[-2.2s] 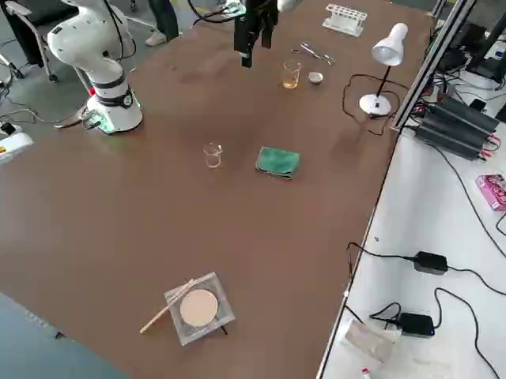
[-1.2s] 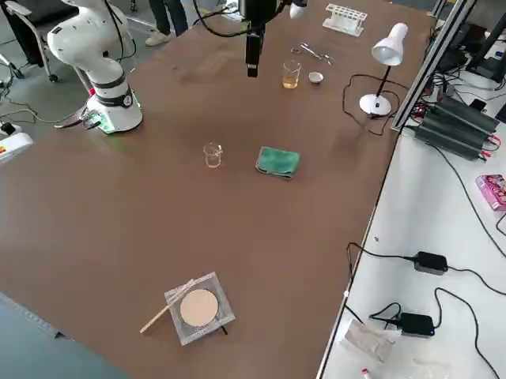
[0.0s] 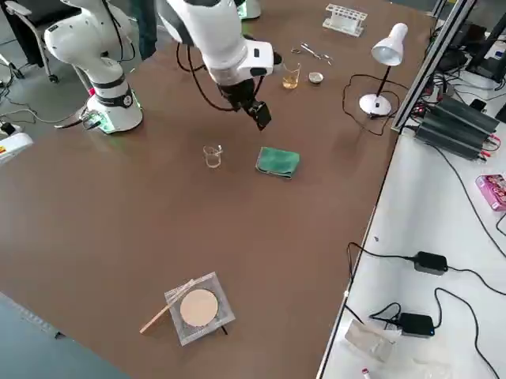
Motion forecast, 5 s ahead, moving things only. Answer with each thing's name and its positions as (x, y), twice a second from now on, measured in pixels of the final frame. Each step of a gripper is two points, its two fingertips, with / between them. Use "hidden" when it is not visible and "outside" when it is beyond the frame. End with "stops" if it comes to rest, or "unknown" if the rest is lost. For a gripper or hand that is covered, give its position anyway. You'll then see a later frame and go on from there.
robot's left gripper: outside outside outside outside/(361, 3) (344, 1)/(357, 6) (342, 3)/(354, 8) (343, 2)/(354, 6) (345, 3)/(351, 5) stops
robot's right gripper: (261, 128)/(238, 111) (257, 152)/(232, 139) (249, 155)/(225, 144) (229, 167)/(206, 158) (216, 169)/(193, 159) (209, 172)/(188, 161) (211, 167)/(189, 157) (216, 167)/(195, 156) (221, 164)/(201, 153) (224, 161)/(203, 151) (226, 159)/(204, 149)

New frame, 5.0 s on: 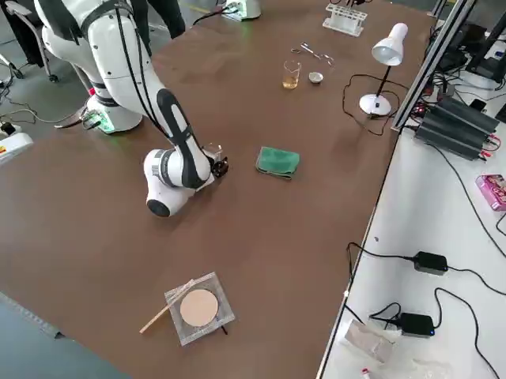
small clear glass beaker: (213, 156) (213, 156) (213, 155) (213, 155) (215, 154) (217, 152) (221, 148) (227, 141) (239, 129) (252, 117) (260, 106)
robot's left gripper: (348, 2)/(352, 3) (348, 1)/(352, 2) outside/(353, 0) outside outside outside outside outside outside outside outside
robot's right gripper: (226, 159)/(204, 149) (227, 157)/(206, 148) (227, 156)/(207, 148) (224, 154)/(212, 149) (223, 153)/(214, 150) (225, 152)/(216, 148) (227, 147)/(219, 143) (234, 139)/(226, 135) (245, 128)/(237, 124) (259, 114)/(250, 111) (269, 102)/(261, 99)

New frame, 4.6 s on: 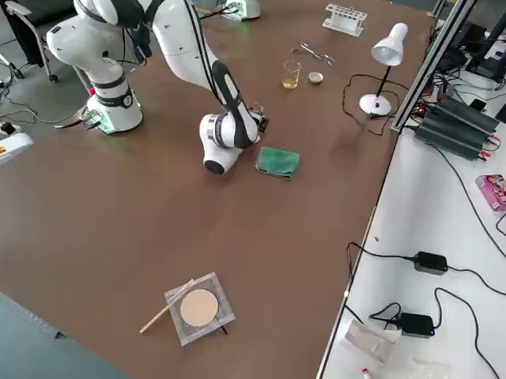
small clear glass beaker: (255, 114) (262, 104) (264, 99) (266, 98) stops
robot's left gripper: outside outside outside outside outside/(351, 2) (338, 18)/(342, 20) (331, 29)/(335, 31) (319, 37)/(322, 40) (313, 40)/(317, 43) (304, 45)/(308, 48) (302, 49)/(306, 52)
robot's right gripper: (261, 112)/(253, 108) (269, 100)/(261, 97) (269, 96)/(261, 92) (273, 96)/(265, 92) stops

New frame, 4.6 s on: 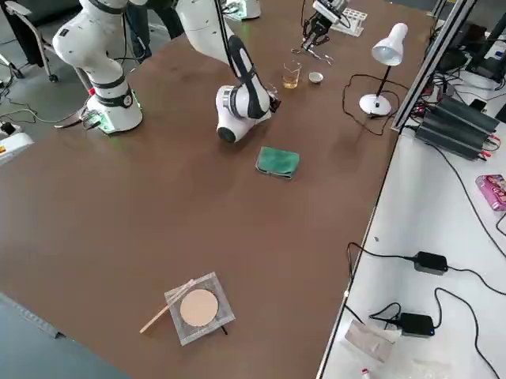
robot's left gripper: (303, 46)/(306, 49) (303, 49)/(306, 52) (301, 49)/(305, 52) (299, 51)/(303, 53) (297, 53)/(301, 55) (297, 55)/(301, 57) stops

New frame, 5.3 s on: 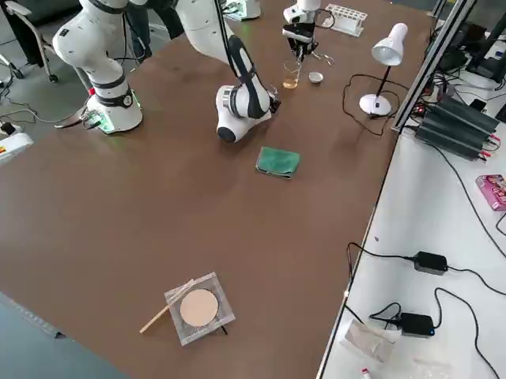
small clear glass beaker: (268, 97) (268, 97) (268, 97) (268, 97) (268, 97) (268, 97) (268, 97) (269, 96) (270, 94) (271, 92) (277, 77)
robot's left gripper: (298, 58)/(302, 59) (297, 59)/(301, 61) (297, 59)/(301, 61) (298, 59)/(302, 60) (299, 58)/(303, 59) (300, 57)/(304, 58) (297, 59)/(301, 60) (303, 56)/(307, 57) (304, 48)/(309, 49) (311, 35)/(316, 37) (331, 9)/(336, 11)
robot's right gripper: (274, 95)/(267, 90) (274, 95)/(267, 90) (274, 95)/(267, 90) (274, 95)/(267, 90) (274, 95)/(267, 90) (274, 95)/(267, 90) (274, 95)/(267, 90) (274, 95)/(267, 91) (274, 95)/(267, 91) (275, 91)/(268, 86) (284, 68)/(277, 63)

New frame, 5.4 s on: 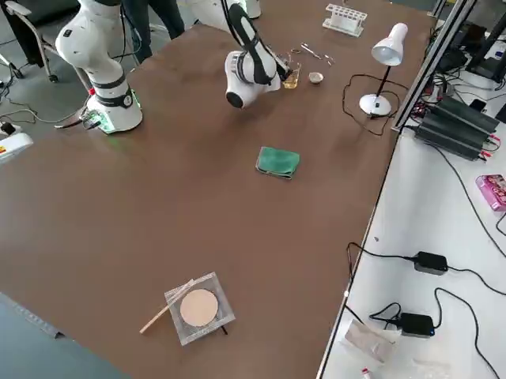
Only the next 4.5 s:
small clear glass beaker: (282, 64) (284, 55) (285, 48) (285, 44) (285, 44) stops
robot's right gripper: (288, 61)/(282, 55) (289, 54)/(284, 47) (292, 45)/(288, 38) (290, 44)/(286, 36) (290, 45)/(286, 37) (292, 45)/(289, 37) stops

